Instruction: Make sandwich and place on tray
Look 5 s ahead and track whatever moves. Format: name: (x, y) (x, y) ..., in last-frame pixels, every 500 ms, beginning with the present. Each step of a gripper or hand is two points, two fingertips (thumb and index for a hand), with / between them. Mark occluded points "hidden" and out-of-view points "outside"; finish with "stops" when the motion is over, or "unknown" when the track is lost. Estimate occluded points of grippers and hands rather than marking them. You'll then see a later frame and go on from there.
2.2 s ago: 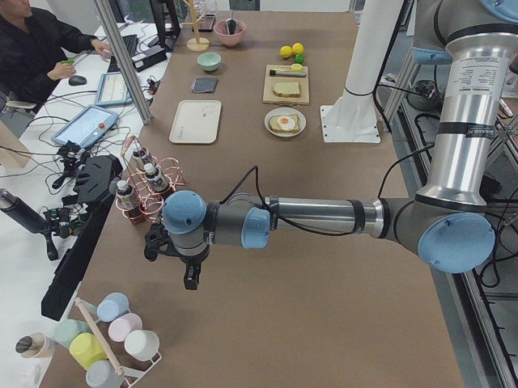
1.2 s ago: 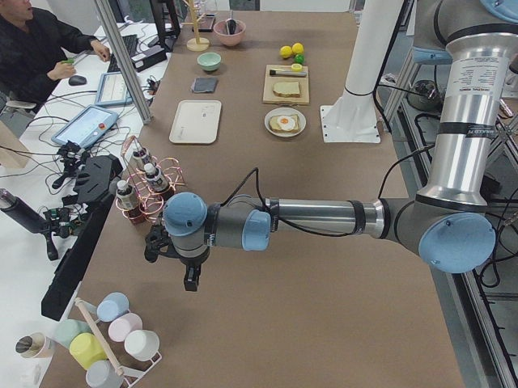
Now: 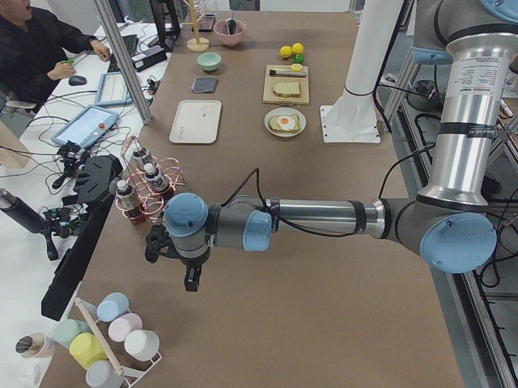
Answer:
robot's left gripper: (195, 283)/(201, 252) (198, 284)/(203, 253) (198, 284)/(204, 253) (199, 285)/(205, 254) (197, 279)/(204, 249) (194, 264)/(202, 234) (197, 221)/(206, 194) (205, 202)/(215, 176) (212, 180)/(219, 155) (217, 165)/(223, 142) (225, 161)/(229, 141)
robot's right gripper: (250, 1)/outside (250, 1)/outside (250, 1)/outside (250, 1)/outside (250, 1)/outside (250, 0)/outside (248, 1)/outside (248, 7)/(247, 3) (244, 21)/(242, 18) (244, 40)/(245, 37) (254, 57)/(256, 54)

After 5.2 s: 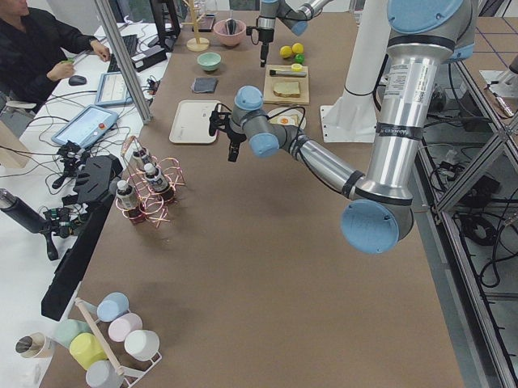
plain bread slice: (287, 89) (287, 89) (287, 89) (287, 89) (287, 89) (287, 89) (285, 88) (282, 85) (281, 91) (282, 103) (283, 108)
robot's right gripper: (262, 66)/(263, 63) (275, 77)/(275, 72) (282, 82)/(282, 77) (286, 84)/(285, 79) (288, 86)/(287, 80) (286, 86)/(286, 84) (284, 80)/(284, 80) (282, 76)/(282, 76) (281, 85)/(280, 85) (283, 98)/(282, 97) (282, 105)/(282, 105)

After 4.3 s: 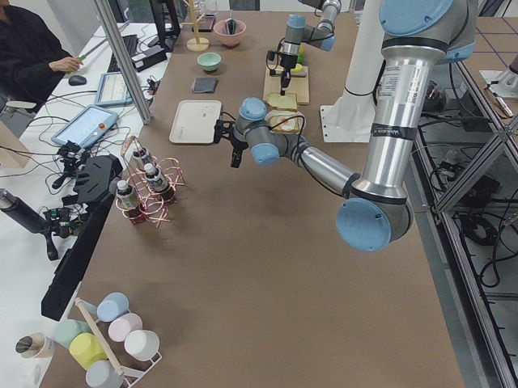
plain bread slice: (282, 101) (283, 106) (283, 111) (284, 115) stops
hand on the left: (78, 58)/(83, 63) (78, 64)/(83, 70) (78, 70)/(83, 77) (78, 72)/(82, 80) (77, 69)/(82, 75) (84, 63)/(89, 68) (117, 49)/(124, 54) (118, 45)/(125, 50) (101, 51)/(107, 56) (79, 63)/(84, 69) (72, 66)/(77, 72)
robot's left gripper: (233, 166)/(236, 147) (233, 166)/(236, 147) (234, 167)/(237, 149) (234, 167)/(237, 149) (234, 165)/(237, 146) (241, 153)/(243, 134) (256, 138)/(256, 120) (274, 136)/(275, 120) (285, 137)/(285, 128) (286, 140)/(286, 132) (286, 140)/(286, 136)
robot's right gripper: (282, 95)/(282, 94) (282, 103)/(282, 103) (283, 108)/(283, 107) (284, 109)/(284, 109) (282, 109)/(281, 106) (273, 97)/(274, 92) (259, 78)/(262, 74) (254, 69)/(257, 65) stops

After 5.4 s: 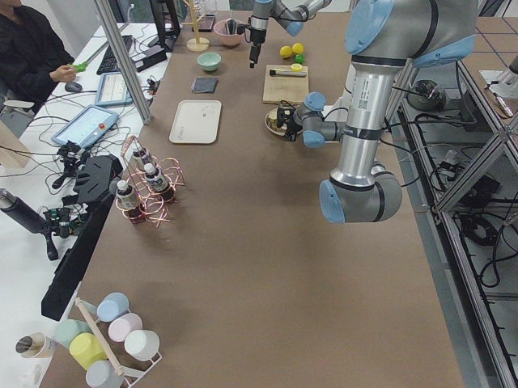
plain bread slice: (284, 117) (275, 108) (266, 100) (242, 101) (218, 104) (193, 106) (193, 111) (193, 112) stops
round white plate: (285, 122) (276, 113) (267, 104) (244, 106) (220, 108) (195, 110) (197, 116) stops
bread slice with fried egg: (285, 123) (276, 114) (267, 106) (244, 107) (220, 110) (196, 112) (197, 117) stops
robot's left gripper: (285, 136)/(285, 135) (281, 131)/(281, 130) (275, 120)/(275, 119) (254, 121)/(253, 120) (224, 121)/(224, 120) (205, 123)/(205, 122) (208, 126)/(208, 126) (208, 128)/(208, 127) (207, 131)/(206, 129) (205, 132)/(201, 126) (203, 134)/(196, 120)

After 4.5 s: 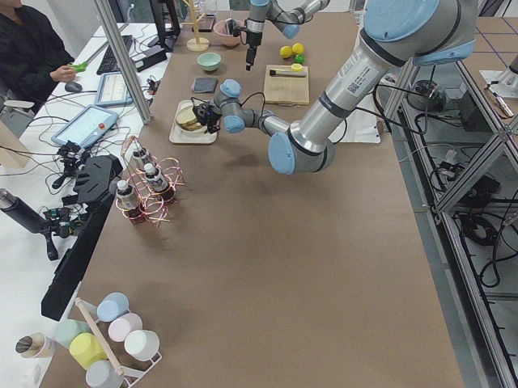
hand on the left: (72, 66)/(77, 72) (72, 66)/(77, 72) (72, 66)/(77, 72) (72, 66)/(77, 72) (72, 66)/(77, 72) (72, 66)/(77, 72) (72, 66)/(77, 72) (73, 65)/(78, 71) (84, 55)/(90, 58) (96, 44)/(103, 45) (98, 45)/(105, 45)
robot's left gripper: (205, 132)/(201, 126) (203, 134)/(196, 120) (214, 138)/(208, 120) (214, 162)/(212, 144) (200, 204)/(203, 181) (198, 249)/(205, 222) (207, 271)/(212, 241) (214, 276)/(217, 246) stops
robot's right gripper: (249, 70)/(252, 66) (247, 69)/(250, 65) (244, 65)/(247, 60) (240, 52)/(242, 44) (244, 31)/(244, 22) (256, 12)/(256, 5) (265, 7)/(265, 1) stops

